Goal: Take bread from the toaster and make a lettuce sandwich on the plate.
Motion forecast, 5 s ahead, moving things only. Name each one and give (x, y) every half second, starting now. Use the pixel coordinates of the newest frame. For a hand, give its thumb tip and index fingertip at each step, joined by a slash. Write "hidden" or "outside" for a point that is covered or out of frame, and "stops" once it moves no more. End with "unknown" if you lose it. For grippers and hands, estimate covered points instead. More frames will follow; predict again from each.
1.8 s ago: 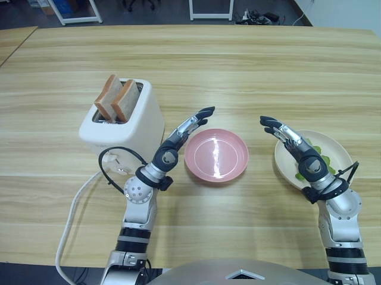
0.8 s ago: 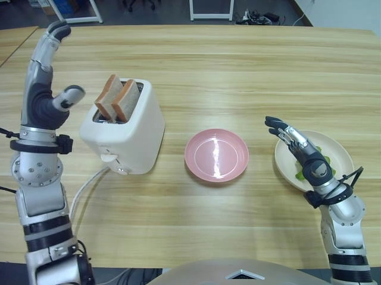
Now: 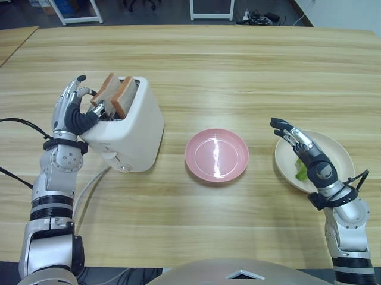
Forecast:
bread slice: (109, 104) (99, 90) (89, 79) (75, 58) (186, 111) (220, 145) (220, 148) (218, 145) (216, 144) stops
green lettuce leaf: (314, 163) (314, 163) (314, 163) (314, 163) (314, 163) (314, 163) (319, 157) (326, 151) (311, 145) (262, 142) (214, 138)
pink plate: (216, 155) (216, 155) (216, 155) (216, 155) (216, 155) (216, 155) (216, 151) (216, 146) (216, 143) stops
cream plate: (314, 163) (314, 163) (314, 163) (314, 163) (314, 163) (314, 163) (317, 161) (321, 160) stops
left robot hand: (103, 103)/(96, 94) (85, 82)/(77, 73) (69, 61)/(58, 53) (48, 23)/(32, 15) (185, 82)/(182, 73) (230, 124)/(229, 115) (231, 129)/(231, 119) (230, 129)/(232, 115) (212, 128)/(211, 108) (166, 124)/(157, 96) (121, 121)/(103, 84)
right robot hand: (326, 172)/(271, 119) (326, 172)/(272, 119) (326, 172)/(272, 120) (328, 171)/(274, 119) (329, 151)/(321, 114) (313, 177)/(325, 148) (320, 177)/(328, 152) (333, 167)/(334, 146) (322, 160)/(318, 141) (274, 155)/(269, 139) (226, 150)/(221, 137)

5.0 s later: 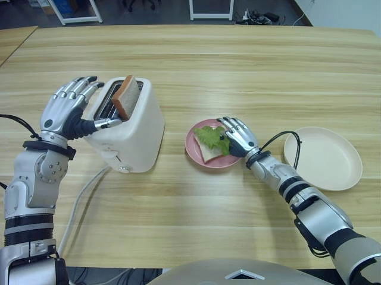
bread slice: (215, 144) (214, 153) (214, 162) (214, 165) stops
bread slice: (127, 105) (127, 105) (127, 105) (128, 104) (130, 104) (131, 103) (131, 103) (130, 99) (129, 94) (128, 90) (118, 78)
green lettuce leaf: (214, 138) (214, 145) (214, 152) stops
pink plate: (215, 143) (214, 153) (214, 162) (214, 166) stops
left robot hand: (121, 121)/(103, 84) (124, 117)/(106, 83) (128, 113)/(108, 82) (129, 111)/(110, 81) (128, 109)/(111, 80) (126, 108)/(112, 81) (124, 109)/(117, 90) (124, 102)/(117, 83) (124, 94)/(117, 76) (123, 87)/(117, 69) (110, 67)/(103, 50)
right robot hand: (226, 150)/(221, 137) (225, 166)/(220, 144) (224, 183)/(219, 152) (224, 189)/(220, 153) (225, 187)/(221, 150) stops

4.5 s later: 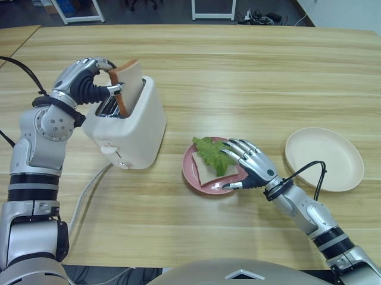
bread slice: (214, 165) (214, 165) (214, 165) (214, 165) (214, 165) (214, 165) (214, 167) (209, 173) stops
bread slice: (128, 90) (118, 78) (109, 66) (99, 55) (142, 88) (186, 122) (212, 148) (208, 162) stops
green lettuce leaf: (215, 154) (215, 154) (215, 154) (215, 154) (215, 154) (215, 154) (214, 156) (208, 163) stops
pink plate: (214, 166) (214, 166) (214, 166) (214, 166) (214, 166) (214, 166) (213, 167) (209, 172) stops
left robot hand: (123, 87)/(117, 69) (110, 67)/(103, 50) (97, 46)/(90, 32) (85, 26)/(76, 13) (138, 63)/(132, 52) (191, 99)/(187, 91) (223, 127)/(221, 121) (219, 141)/(217, 136) (221, 120)/(217, 110) (184, 79)/(195, 57) (147, 125)/(170, 103)
right robot hand: (223, 188)/(220, 150) (224, 186)/(222, 148) (226, 184)/(224, 147) (227, 182)/(226, 145) (248, 195)/(233, 154) (268, 208)/(240, 164) (261, 209)/(232, 166) (221, 201)/(209, 165) (218, 205)/(206, 170) (224, 200)/(208, 164) (233, 204)/(218, 178)

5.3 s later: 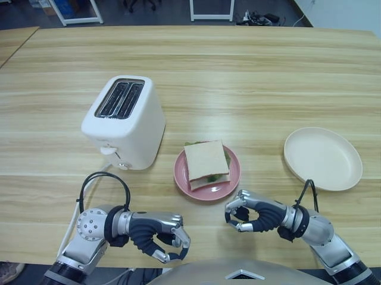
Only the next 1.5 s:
bread slice: (207, 171) (207, 158) (208, 146) (208, 136)
bread slice: (206, 161) (206, 149) (206, 138) (205, 128)
green lettuce leaf: (208, 160) (207, 149) (207, 138) (207, 129)
pink plate: (207, 171) (207, 159) (207, 147) (207, 138)
left robot hand: (176, 256)/(182, 256) (177, 223)/(187, 212) (177, 189)/(192, 167) (177, 162)/(196, 131)
right robot hand: (230, 222)/(227, 219) (231, 201)/(228, 190) (231, 181)/(229, 161) (232, 164)/(229, 138)

